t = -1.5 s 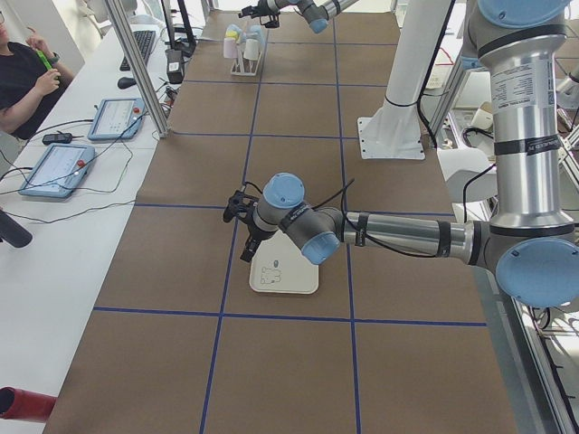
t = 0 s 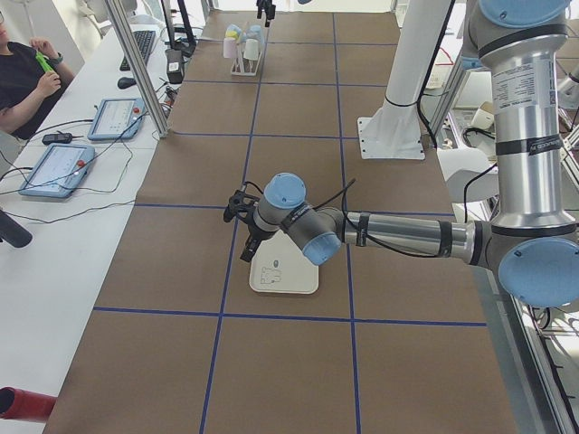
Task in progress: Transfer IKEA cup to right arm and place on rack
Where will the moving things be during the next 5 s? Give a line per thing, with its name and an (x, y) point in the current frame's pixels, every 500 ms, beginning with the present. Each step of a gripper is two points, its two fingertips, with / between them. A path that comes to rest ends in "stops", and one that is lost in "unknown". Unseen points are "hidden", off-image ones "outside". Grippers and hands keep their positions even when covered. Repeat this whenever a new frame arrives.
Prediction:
robot's left gripper: (245, 255)/(258, 231) (245, 256)/(258, 231) (248, 271)/(261, 246) (255, 319)/(267, 289) (272, 343)/(280, 310) (271, 330)/(279, 297) (276, 329)/(284, 296) (288, 329)/(294, 296) (289, 323)/(295, 290) stops
robot's right gripper: (268, 26)/(260, 19) (278, 18)/(276, 10) (289, 15)/(290, 6) (292, 15)/(293, 5) (296, 10)/(297, 2) (296, 9)/(296, 1) (295, 9)/(295, 2) stops

